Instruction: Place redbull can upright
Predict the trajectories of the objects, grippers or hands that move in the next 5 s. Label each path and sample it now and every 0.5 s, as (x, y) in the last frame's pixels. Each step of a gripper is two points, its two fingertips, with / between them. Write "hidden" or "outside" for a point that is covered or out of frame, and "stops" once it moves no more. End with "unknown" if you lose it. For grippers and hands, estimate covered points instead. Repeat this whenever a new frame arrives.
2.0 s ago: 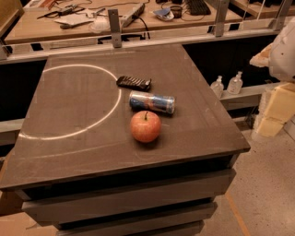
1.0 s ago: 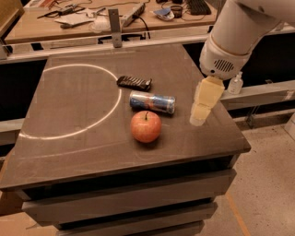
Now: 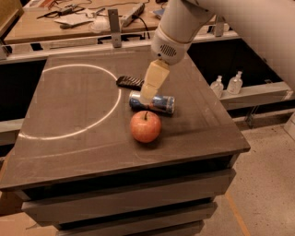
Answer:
Red Bull can: (152, 102) (152, 102) (152, 102) (152, 102) (152, 102) (152, 102) (152, 102) (152, 102) (153, 99) (152, 91) (155, 71)
robot gripper: (145, 101)/(148, 88) (130, 102)/(135, 89) (125, 108)/(130, 94) (128, 111)/(132, 97) (131, 112)/(135, 97) (138, 109)/(141, 95) (143, 108)/(146, 94) (146, 109)/(148, 94) (146, 108)/(148, 96) (145, 100)/(147, 89) (147, 79)/(150, 69)

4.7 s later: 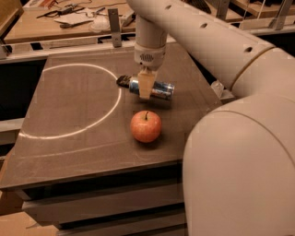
Red Bull can: (152, 88) (153, 75) (145, 87) (161, 83) (168, 83) (169, 84) (171, 86) (170, 91) (168, 94) stops
robot gripper: (145, 97)/(147, 87) (144, 82)/(148, 71) (136, 91)/(143, 77) (152, 85)/(158, 73) (158, 84)/(165, 73) (160, 85)/(166, 75) (162, 87)/(168, 76) (160, 91)/(166, 80) (157, 94)/(164, 83) (163, 106)/(180, 77) (179, 114)/(203, 81)

